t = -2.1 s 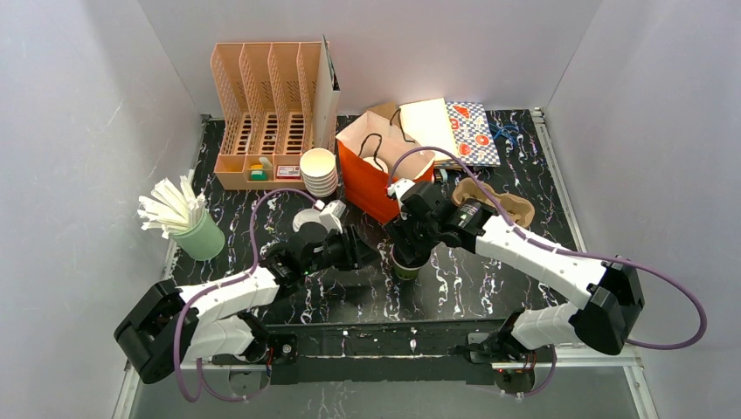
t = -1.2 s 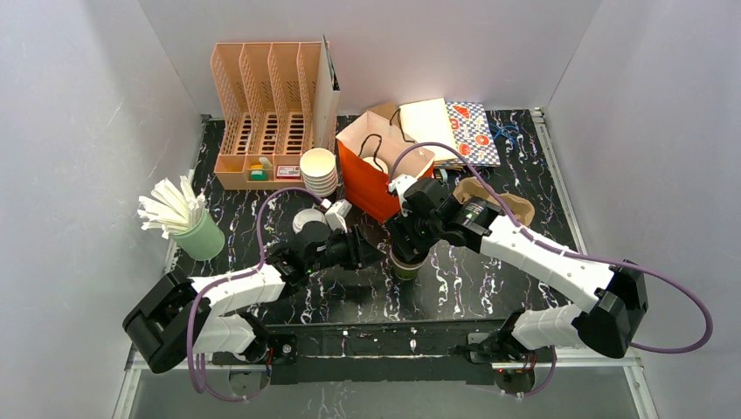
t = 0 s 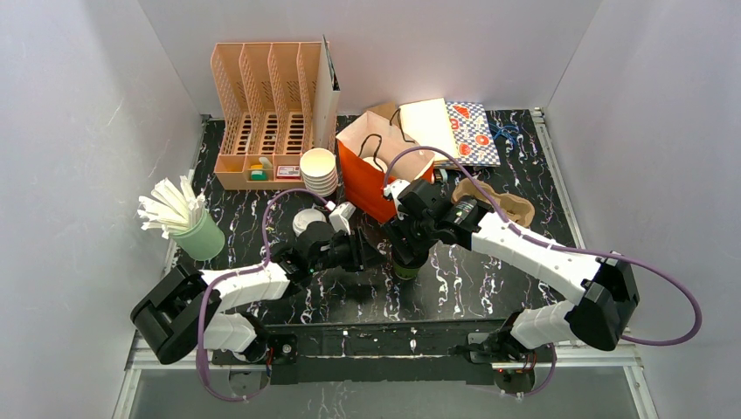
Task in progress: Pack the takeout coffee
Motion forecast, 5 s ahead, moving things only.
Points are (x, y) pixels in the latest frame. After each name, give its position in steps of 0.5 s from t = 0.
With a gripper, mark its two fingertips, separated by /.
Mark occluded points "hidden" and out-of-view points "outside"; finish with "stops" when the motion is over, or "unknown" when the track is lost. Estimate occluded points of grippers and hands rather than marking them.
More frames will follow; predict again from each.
robot's right gripper: (398, 255)/(419, 238) (397, 254)/(418, 238) (395, 259)/(421, 239) (399, 245)/(421, 232) (428, 233)/(438, 231) (421, 233)/(427, 232) (420, 241)/(425, 241) stops

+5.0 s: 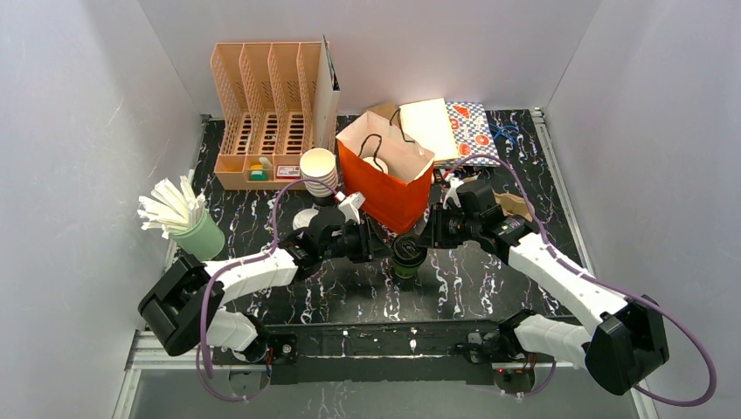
robot's left gripper: (388, 253)/(392, 253) (387, 252)/(392, 252) (385, 248)/(391, 248) (378, 239)/(386, 240) (373, 228)/(399, 246) (400, 230)/(422, 260) (397, 225)/(420, 254) (400, 230)/(421, 256) stops
robot's right gripper: (416, 244)/(422, 243) (415, 242)/(421, 242) (416, 239)/(423, 240) (414, 233)/(429, 234) (418, 235)/(445, 234) (431, 239)/(449, 245) (431, 238)/(443, 242) (430, 241)/(437, 244) (426, 244)/(432, 246) stops

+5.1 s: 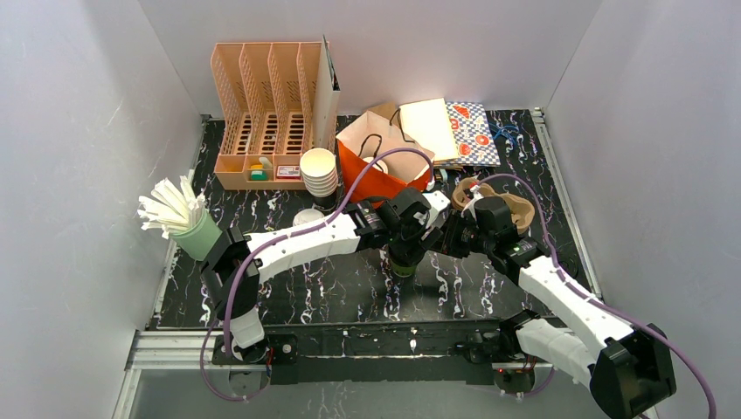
green coffee cup: (403, 258) (402, 258) (403, 257) (406, 259) (402, 265) (396, 272) stops
black cup lid: (404, 249) (403, 247) (404, 247) (408, 249) (403, 256) (397, 263) (396, 266) stops
robot's left gripper: (401, 234)/(417, 254) (400, 233)/(416, 253) (400, 233)/(415, 253) (404, 234)/(419, 256) (402, 243)/(413, 267) (400, 248)/(407, 273) (396, 251)/(403, 277) stops
robot's right gripper: (424, 244)/(426, 245) (422, 245)/(424, 245) (422, 245)/(424, 246) (429, 251)/(436, 253) (428, 249)/(433, 250) (422, 253)/(426, 255) (415, 255)/(420, 257) (409, 256)/(414, 258) (407, 255)/(411, 256) stops

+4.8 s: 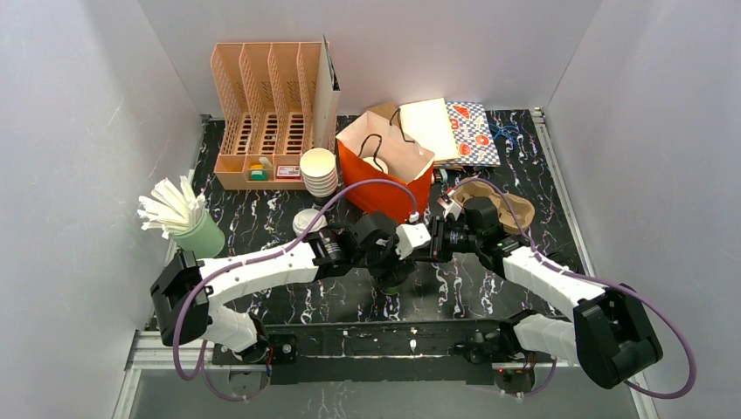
green coffee cup: (393, 274) (393, 274) (391, 272) (386, 264) stops
black cup lid: (393, 267) (393, 267) (391, 264) (386, 254) stops
robot's left gripper: (392, 252)/(400, 277) (392, 253)/(402, 278) (394, 249)/(405, 273) (379, 240)/(399, 257) (370, 232)/(403, 249) (334, 208)/(362, 214) (340, 245)/(358, 246) (352, 242)/(366, 242) (354, 247)/(365, 246) (359, 249)/(367, 249) (363, 249)/(368, 248)
robot's right gripper: (405, 255)/(407, 257) (405, 256)/(408, 258) (414, 243)/(429, 247) (427, 239)/(445, 243) (425, 242)/(446, 246) (418, 245)/(443, 244) (375, 258)/(405, 245) (375, 251)/(404, 240) stops

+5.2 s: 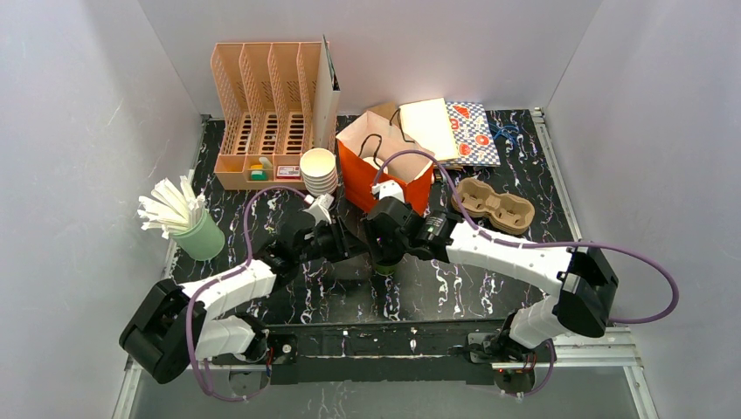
green coffee cup: (386, 258) (383, 258) (381, 258) (381, 258) (386, 246) (404, 206) (416, 166) (411, 143) (402, 155) (408, 163) (411, 172)
black cup lid: (386, 249) (383, 249) (382, 249) (382, 249) (390, 239) (416, 204) (426, 163) (418, 137) (408, 149) (412, 157) (413, 167)
robot's left gripper: (364, 250)/(368, 249) (361, 249)/(366, 248) (351, 248)/(362, 248) (343, 239)/(355, 239) (328, 219)/(342, 219) (319, 184)/(352, 182) (315, 150)/(344, 146) (317, 130)/(344, 130) (334, 133)/(355, 137) (345, 137)/(357, 140) (358, 138)/(359, 139)
robot's right gripper: (373, 250)/(398, 240) (372, 250)/(397, 239) (368, 252)/(396, 240) (368, 251)/(395, 239) (372, 251)/(397, 239) (403, 207)/(432, 194) (399, 157)/(432, 142) (404, 140)/(434, 128) (392, 153)/(418, 139) (399, 157)/(424, 147) (401, 165)/(426, 154)

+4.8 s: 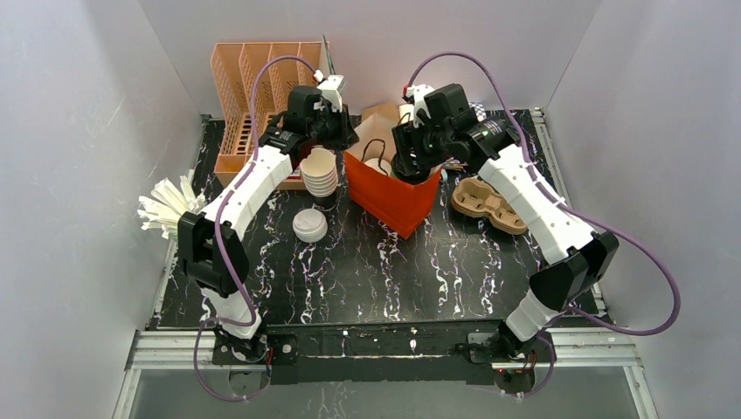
green coffee cup: (410, 168) (413, 182) (418, 219) (421, 224) hidden hidden hidden hidden hidden hidden hidden
black cup lid: (412, 163) (416, 175) (420, 212) (423, 217) hidden hidden hidden hidden hidden hidden hidden
orange paper bag: (391, 177) (396, 186) (409, 217) (411, 221) (411, 224) (413, 215) (425, 213) (441, 216) (429, 205) (421, 204) (421, 204)
white-lidded cup: (377, 171) (383, 182) (393, 209) (395, 213) (394, 215) (397, 206) (411, 202) (428, 202) (416, 188) (409, 185) (409, 188)
robot's left gripper: (354, 138)/(357, 138) (362, 147)/(364, 147) (382, 167)/(383, 167) (376, 172)/(377, 172) (374, 177)/(375, 177) (373, 175)/(374, 176) (413, 169)/(414, 169) (418, 172)/(419, 172) (408, 166)/(409, 167) (401, 172)/(402, 173) (398, 173)/(399, 174)
robot's right gripper: (399, 167)/(424, 156) (403, 177)/(428, 166) (407, 213)/(432, 199) (414, 234)/(438, 220) (411, 240)/(435, 226) (412, 235)/(435, 219) (425, 231)/(449, 215) (441, 243)/(467, 229) (430, 236)/(453, 221) (423, 227)/(447, 212) (426, 223)/(450, 207)

